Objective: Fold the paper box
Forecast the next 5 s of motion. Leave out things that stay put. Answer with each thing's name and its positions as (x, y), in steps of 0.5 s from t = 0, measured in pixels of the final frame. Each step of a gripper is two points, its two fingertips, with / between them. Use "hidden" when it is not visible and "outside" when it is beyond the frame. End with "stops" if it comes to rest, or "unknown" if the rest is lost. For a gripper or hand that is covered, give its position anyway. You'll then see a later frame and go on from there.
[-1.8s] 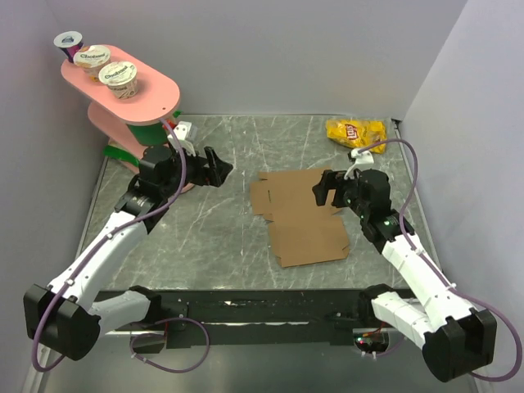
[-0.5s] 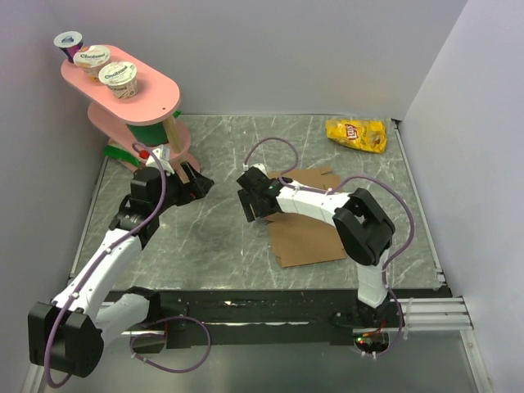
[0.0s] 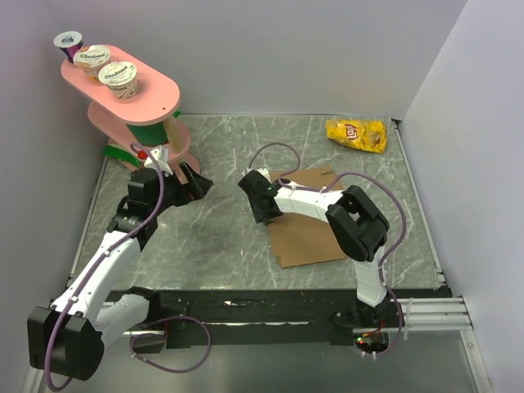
brown cardboard box: (300, 215) (302, 217) (297, 223) (287, 221) (284, 220) (282, 223) (285, 224) (286, 231) (288, 238) (285, 241) (281, 243)
robot's left gripper: (189, 188)/(210, 182) (189, 189)/(210, 183) (199, 189)/(218, 184) (216, 201)/(232, 194) (239, 205)/(245, 203) (245, 200)/(245, 200) (251, 196)/(251, 196) (253, 204)/(253, 204) (257, 210)/(257, 210) (253, 212)/(253, 212) (249, 213)/(249, 213)
robot's right gripper: (263, 219)/(274, 215) (270, 217)/(275, 217) (267, 228)/(267, 228) (258, 223)/(258, 223) (256, 225)/(256, 225) (250, 228)/(265, 225) (263, 184)/(284, 182) (256, 190)/(276, 189) (254, 185)/(274, 187) (257, 186)/(269, 188) (270, 192)/(282, 193)

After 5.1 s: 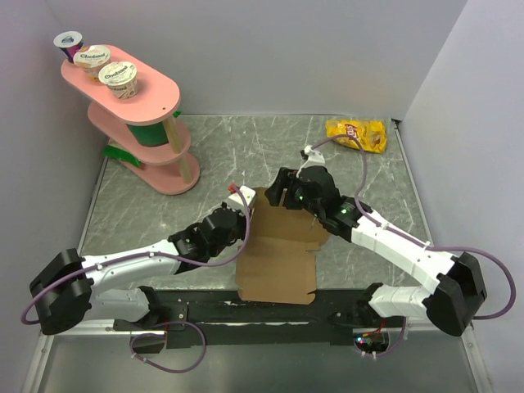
brown cardboard box: (281, 243) (280, 247) (278, 250) (277, 251) (276, 253) (277, 255) (280, 257) (277, 259) (263, 267) (255, 257) (257, 251)
robot's left gripper: (250, 214)/(250, 214) (249, 216)/(249, 216) (247, 217)/(247, 217) (245, 219)/(245, 219) (244, 221)/(244, 221) (246, 222)/(246, 222) (249, 224)/(249, 224) (247, 224)/(247, 224) (245, 221)/(245, 221) (239, 207)/(244, 210) (218, 212)/(237, 218)
robot's right gripper: (266, 192)/(286, 193) (250, 182)/(269, 191) (241, 196)/(259, 205) (251, 201)/(254, 203) (257, 204)/(259, 205) (259, 205)/(282, 200) (275, 208)/(292, 189) (277, 215)/(282, 207) (276, 216)/(276, 216) (274, 207)/(274, 207) (277, 204)/(277, 204)

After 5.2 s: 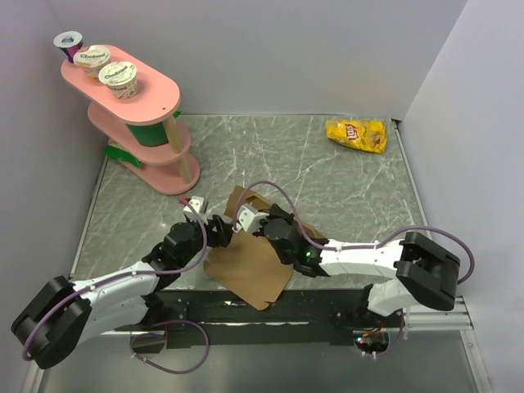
brown cardboard box: (258, 249) (262, 255) (265, 261) (268, 261) (270, 261) (270, 261) (271, 262) (273, 264) (273, 269) (267, 282) (272, 281)
robot's left gripper: (217, 221)/(234, 225) (223, 241)/(228, 241) (233, 243)/(233, 243) (222, 234)/(238, 234) (197, 209)/(212, 206) (225, 189)/(236, 191) (235, 208)/(244, 212) (240, 217)/(248, 222) (244, 221)/(252, 226) (246, 223)/(254, 228) (240, 230)/(250, 235)
robot's right gripper: (273, 205)/(273, 205) (266, 209)/(266, 209) (262, 225)/(262, 225) (264, 226)/(264, 226) (270, 223)/(270, 223) (271, 223)/(271, 223) (273, 222)/(273, 222) (274, 222)/(274, 222) (278, 223)/(278, 223) (278, 229)/(278, 229) (278, 227)/(278, 227)

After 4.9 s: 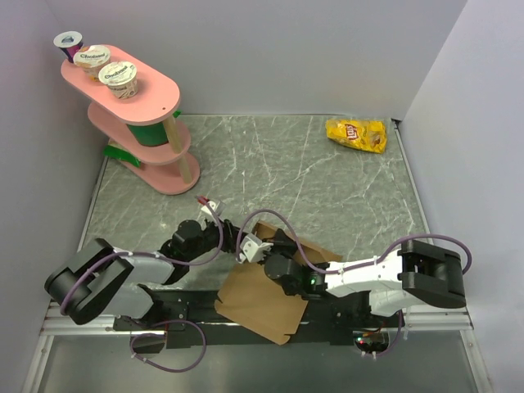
brown cardboard box: (272, 282) (272, 276) (269, 276) (265, 275) (261, 273) (260, 268) (263, 262) (265, 253) (264, 248) (259, 254) (260, 255)
robot's left gripper: (241, 230)/(250, 235) (239, 235)/(250, 241) (244, 235)/(253, 242) (249, 233)/(256, 239) (251, 229)/(260, 234) (251, 226)/(264, 233) (235, 219)/(252, 231) (215, 214)/(232, 220) (207, 205)/(222, 209) (202, 195)/(215, 201) (210, 203)/(221, 211)
robot's right gripper: (278, 228)/(278, 228) (278, 226)/(278, 226) (279, 227)/(279, 227) (281, 227)/(281, 227) (281, 227)/(281, 227) (283, 227)/(283, 227) (281, 226)/(281, 226) (280, 208)/(280, 208) (259, 208)/(259, 208) (258, 218)/(258, 218) (258, 217)/(258, 217)

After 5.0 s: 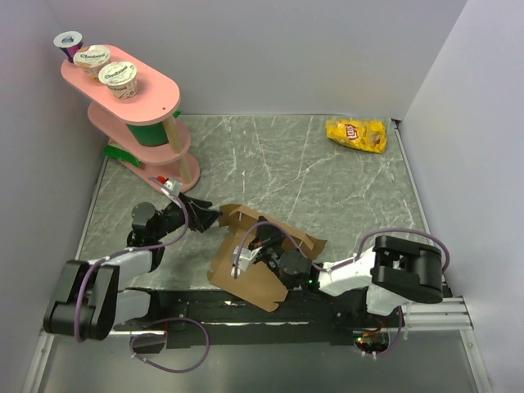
brown cardboard box: (260, 255) (260, 258) (266, 244) (268, 225) (272, 218) (280, 222) (285, 224) (287, 222) (292, 220) stops
robot's left gripper: (211, 204)/(222, 212) (235, 207)/(241, 213) (239, 214)/(240, 215) (228, 208)/(228, 208) (234, 210)/(234, 210) (242, 213)/(242, 213) (246, 214)/(246, 214) (247, 214)/(247, 214) (242, 211)/(260, 221) (231, 211)/(250, 224) (231, 221)/(247, 230)
robot's right gripper: (259, 217)/(259, 217) (260, 218)/(260, 218) (263, 213)/(263, 213) (251, 202)/(274, 183) (273, 183)/(291, 191) (286, 177)/(296, 191) (285, 174)/(294, 187) (286, 179)/(288, 182) (289, 182)/(289, 182) stops

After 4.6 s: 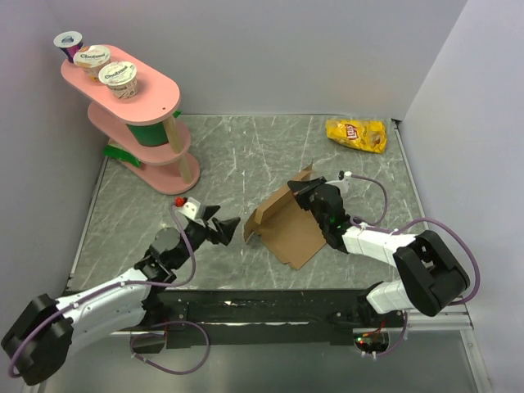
brown cardboard box: (291, 220) (294, 222) (297, 223) (298, 223) (299, 224) stops
robot's left gripper: (220, 207)/(239, 218) (234, 224)/(250, 233) (250, 227)/(265, 238) (250, 221)/(267, 231) (250, 217)/(269, 228) (252, 215)/(272, 226) (252, 213)/(274, 225) (255, 211)/(277, 224) (261, 201)/(284, 212) stops
robot's right gripper: (291, 182)/(291, 182) (291, 182)/(291, 182) (291, 183)/(291, 183) (292, 183)/(292, 183) (295, 184)/(295, 184) (301, 187)/(301, 187) stops

